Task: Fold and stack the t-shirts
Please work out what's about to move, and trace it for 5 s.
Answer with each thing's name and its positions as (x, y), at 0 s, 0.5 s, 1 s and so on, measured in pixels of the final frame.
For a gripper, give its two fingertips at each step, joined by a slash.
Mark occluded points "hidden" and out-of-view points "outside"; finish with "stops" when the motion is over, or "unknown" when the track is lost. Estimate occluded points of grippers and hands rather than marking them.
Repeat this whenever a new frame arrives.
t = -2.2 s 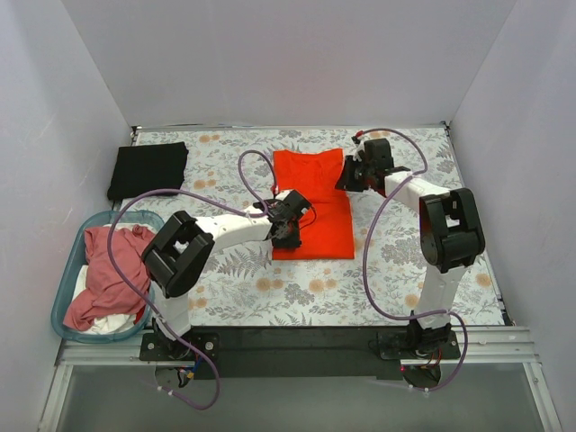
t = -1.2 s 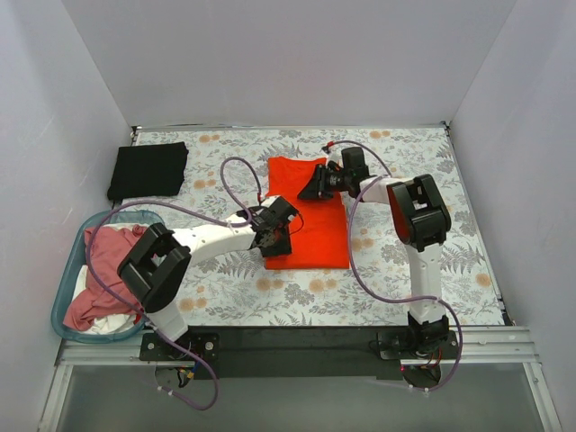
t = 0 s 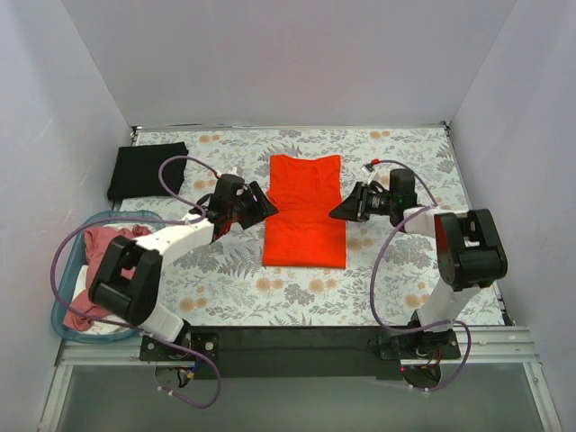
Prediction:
robot's left gripper: (265, 219)/(278, 211) (267, 268)/(279, 260) (242, 260)/(267, 247) (215, 237)/(245, 228) (240, 261)/(268, 254) (250, 265)/(276, 257) (252, 268)/(278, 261) (255, 267)/(278, 261) (256, 266)/(279, 261) (258, 267)/(281, 262) (266, 265)/(278, 263)
robot's right gripper: (328, 214)/(331, 215) (325, 266)/(328, 269) (340, 252)/(344, 253) (359, 224)/(385, 223) (342, 256)/(363, 255) (342, 266)/(359, 265) (343, 264)/(355, 263) (344, 261)/(354, 260) (344, 263)/(350, 262) (345, 263)/(345, 263) (345, 263)/(345, 263)

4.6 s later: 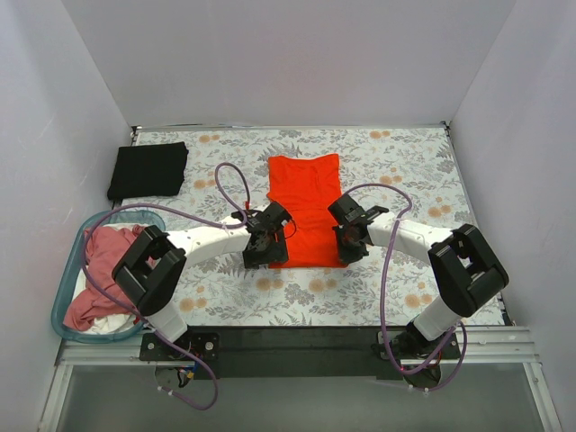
red t-shirt: (308, 212) (308, 212) (304, 235) (295, 275) (287, 273) (285, 263) (285, 258) (284, 257) (284, 257) (285, 256) (287, 252)
robot's left gripper: (259, 267)/(281, 262) (266, 266)/(278, 264) (274, 266)/(276, 266) (260, 340)/(263, 340) (250, 288)/(253, 287) (242, 255)/(244, 254) (241, 243)/(244, 242) (227, 233)/(247, 224) (247, 236)/(258, 231) (248, 221)/(254, 215) (245, 208)/(259, 198)
robot's right gripper: (345, 263)/(345, 263) (344, 263)/(344, 263) (343, 264)/(343, 264) (344, 327)/(344, 327) (330, 269)/(330, 269) (322, 234)/(322, 234) (317, 227)/(317, 227) (320, 212)/(331, 209) (299, 224)/(307, 222) (300, 213)/(305, 215) (310, 203)/(315, 204)

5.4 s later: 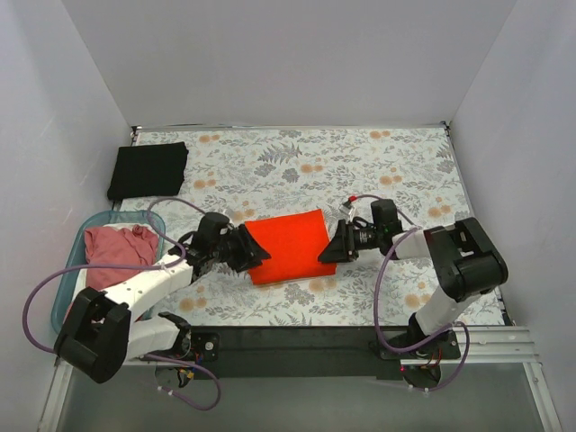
red t-shirt: (289, 247) (289, 247) (289, 247) (289, 247) (289, 247) (289, 247) (289, 247) (290, 243) (292, 237) (291, 239) (286, 234)
robot's left gripper: (262, 261)/(270, 255) (249, 279)/(256, 271) (200, 247)/(223, 231) (188, 251)/(212, 235) (187, 248)/(209, 230) (188, 246)/(209, 229) (191, 246)/(212, 229) (212, 254)/(230, 237) (250, 271)/(263, 251) (264, 267)/(273, 254) (263, 257)/(265, 255)
robot's right gripper: (317, 257)/(321, 259) (321, 264)/(325, 267) (268, 261)/(278, 252) (252, 281)/(262, 268) (254, 287)/(263, 274) (250, 288)/(258, 276) (258, 281)/(258, 280) (274, 268)/(274, 268) (273, 264)/(273, 264) (270, 265)/(270, 265) (267, 269)/(274, 264)

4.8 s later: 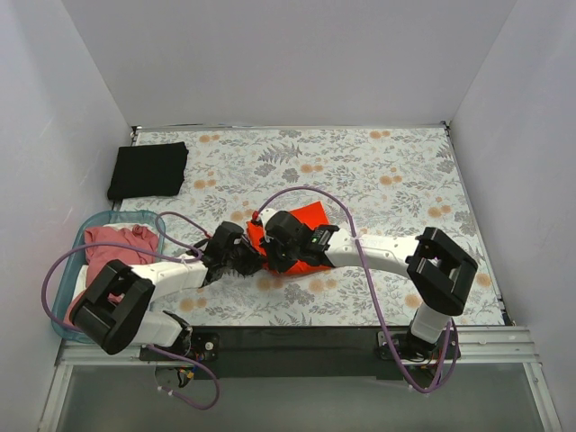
red t-shirt: (290, 239) (281, 227) (252, 199) (216, 173) (200, 161) (178, 160) (168, 160) (161, 163) (152, 163) (147, 164) (146, 164)
robot's left gripper: (268, 261)/(270, 259) (248, 229)/(250, 228) (219, 195)/(221, 195) (186, 160)/(189, 160) (169, 142)/(172, 142) (142, 139)/(144, 139) (131, 149)/(134, 149) (124, 159)/(127, 159) (114, 157)/(117, 157) (94, 159)/(116, 157) (123, 165)/(140, 155)
robot's right gripper: (270, 266)/(270, 266) (277, 264)/(291, 254) (322, 257)/(345, 245) (334, 260)/(360, 249) (333, 260)/(359, 249) (331, 256)/(356, 245) (333, 260)/(358, 249) (334, 262)/(359, 251) stops

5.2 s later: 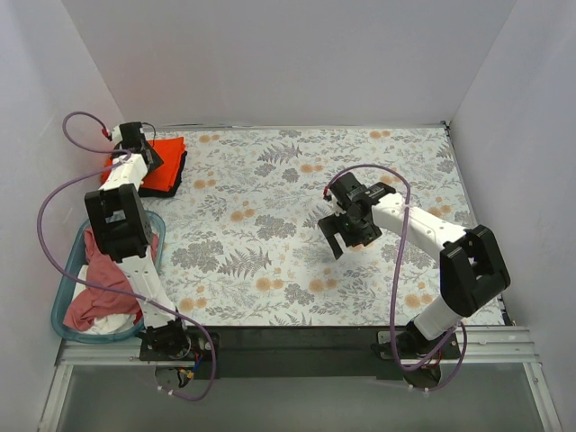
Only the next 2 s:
robot's left gripper: (137, 178)/(152, 167) (149, 200)/(165, 184) (162, 163)/(183, 142) (143, 211)/(166, 187) (123, 250)/(143, 227)
robot's right gripper: (337, 257)/(363, 245) (341, 258)/(367, 246) (361, 219)/(392, 213) (414, 200)/(453, 204) (421, 223)/(459, 229)

